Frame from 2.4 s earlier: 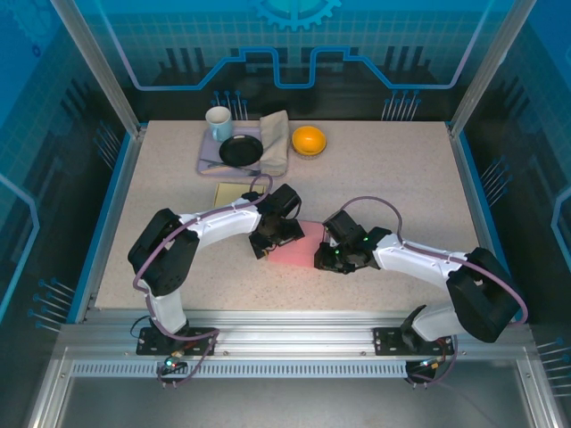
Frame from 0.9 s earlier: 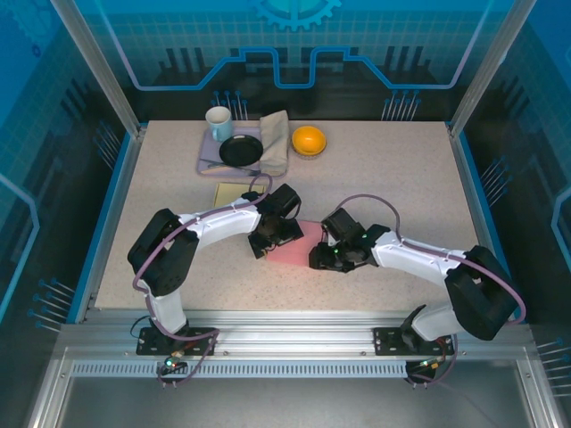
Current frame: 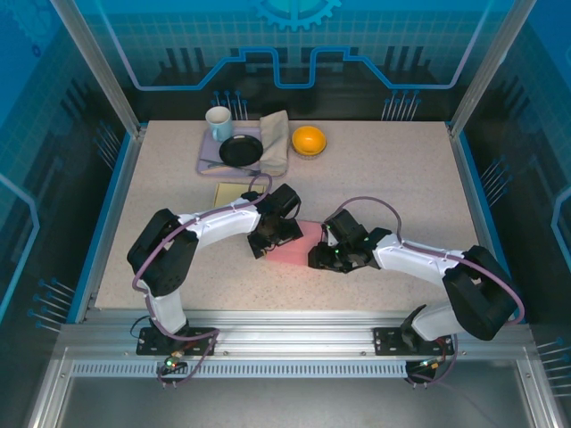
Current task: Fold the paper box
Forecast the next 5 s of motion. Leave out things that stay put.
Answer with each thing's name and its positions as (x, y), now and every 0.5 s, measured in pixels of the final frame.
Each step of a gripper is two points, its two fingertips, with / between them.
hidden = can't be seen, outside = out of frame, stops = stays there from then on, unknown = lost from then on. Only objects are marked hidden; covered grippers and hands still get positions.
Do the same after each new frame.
robot's right gripper: (311, 263)/(320, 265) (314, 263)/(321, 263) (315, 262)/(320, 262) (322, 259)/(328, 258) (322, 256)/(328, 255) (324, 252)/(331, 249) (305, 263)/(309, 260) (301, 255)/(304, 253) (309, 241)/(320, 236) (320, 234)/(332, 233) (317, 235)/(325, 235)

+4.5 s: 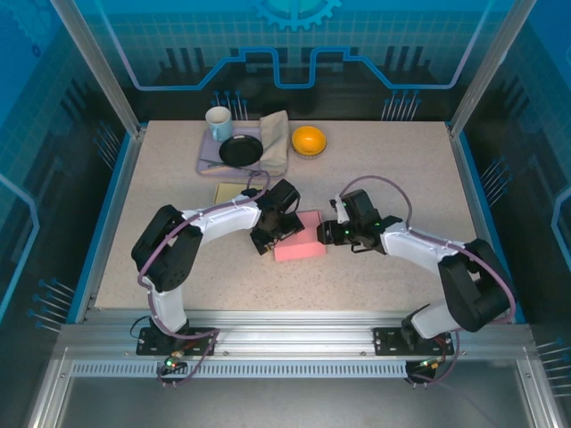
robot's left gripper: (270, 249)/(295, 234) (269, 249)/(296, 234) (272, 257)/(296, 239) (266, 266)/(291, 246) (273, 261)/(297, 241) (274, 262)/(296, 242) (273, 262)/(295, 243) (277, 260)/(295, 242) stops

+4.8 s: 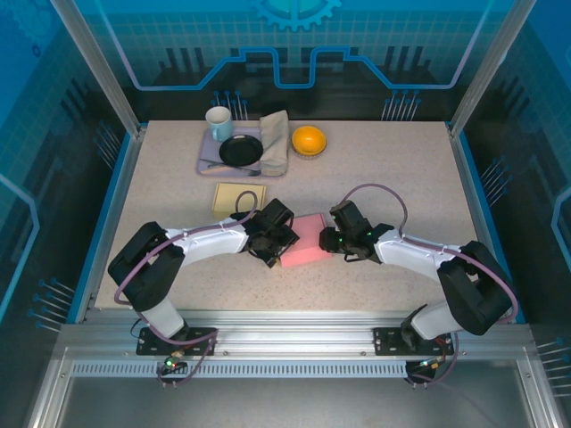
pink paper box: (302, 241) (302, 239) (302, 238) (302, 235) (306, 228) (310, 220) (310, 218) (309, 219) (309, 222) (309, 230) (310, 231)
robot's left gripper: (278, 258)/(292, 243) (274, 254)/(289, 240) (274, 253)/(289, 240) (277, 253)/(291, 238) (281, 251)/(294, 236) (273, 253)/(290, 237) (280, 201)/(300, 188) (287, 193)/(309, 187) (281, 210)/(302, 203) (281, 224)/(301, 213) (282, 226)/(302, 215)
robot's right gripper: (324, 240)/(331, 241) (324, 241)/(333, 242) (306, 250)/(310, 249) (298, 259)/(298, 259) (293, 254)/(293, 254) (306, 245)/(306, 245) (323, 245)/(323, 245) (317, 245)/(317, 245) (313, 249)/(313, 249) (317, 256)/(317, 256) (314, 260)/(314, 260)

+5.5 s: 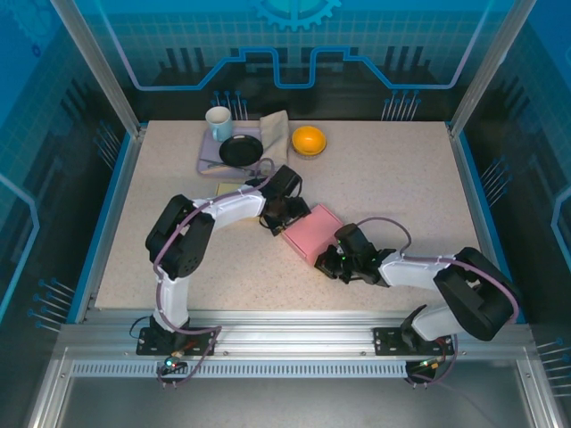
robot's left gripper: (284, 230)/(304, 218) (287, 235)/(305, 222) (286, 235)/(304, 221) (285, 236)/(303, 221) (275, 231)/(298, 219) (291, 211)/(315, 204) (306, 218)/(330, 213) (303, 220)/(327, 214) (284, 199)/(309, 191) (272, 257)/(297, 245) (285, 241)/(304, 230)
robot's right gripper: (316, 266)/(316, 266) (312, 265)/(312, 265) (309, 264)/(309, 264) (314, 264)/(314, 264) (356, 247)/(356, 247) (351, 239)/(351, 239) (340, 233)/(340, 233) (338, 231)/(338, 231) (350, 238)/(357, 241) (329, 219)/(340, 218) (328, 221)/(333, 221)

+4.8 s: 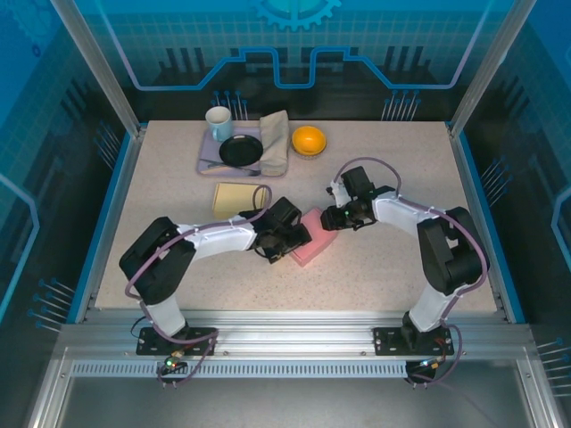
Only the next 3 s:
pink paper box: (309, 237) (311, 224) (314, 210) (316, 199) stops
robot's left gripper: (283, 254)/(304, 242) (291, 211)/(309, 203) (288, 191)/(311, 183) (195, 168)/(226, 157) (156, 223)/(185, 211) (178, 204)/(207, 199) (182, 202)/(211, 199)
robot's right gripper: (324, 225)/(332, 223) (336, 211)/(342, 213) (336, 202)/(347, 206) (373, 180)/(403, 187) (390, 207)/(421, 212) (367, 208)/(396, 203) (366, 201)/(395, 196)

